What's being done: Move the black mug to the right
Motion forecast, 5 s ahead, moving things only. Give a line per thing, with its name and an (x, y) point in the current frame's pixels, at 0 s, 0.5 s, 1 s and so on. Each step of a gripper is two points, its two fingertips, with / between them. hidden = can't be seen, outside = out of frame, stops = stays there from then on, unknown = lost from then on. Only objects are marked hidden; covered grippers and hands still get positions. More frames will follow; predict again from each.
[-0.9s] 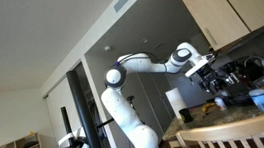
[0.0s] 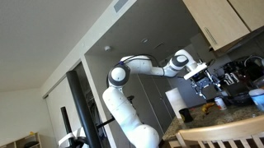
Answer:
gripper: (222, 91)/(207, 98) (215, 100)/(202, 106) (210, 103)/(198, 109) (206, 105)/(196, 111) (198, 100)/(192, 107) (189, 96)/(187, 102) (190, 98)/(188, 102) (186, 106)/(186, 110) (185, 107)/(186, 110) (186, 113)/(186, 115) (187, 113)/(186, 116)

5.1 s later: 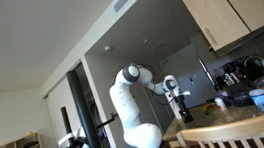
black mug with yellow logo: (186, 116) (187, 116) (189, 116) (194, 114) (200, 109) (209, 107) (214, 110) (218, 113) stops
gripper: (187, 113)/(186, 116) (186, 114)/(186, 116) (187, 115)/(187, 116) (192, 113)/(192, 113) (195, 108)/(195, 108) (205, 107)/(204, 108) (212, 110)/(211, 111) (213, 113)/(211, 114) (216, 110)/(208, 114) (205, 90)/(199, 98) (182, 76)/(180, 84)

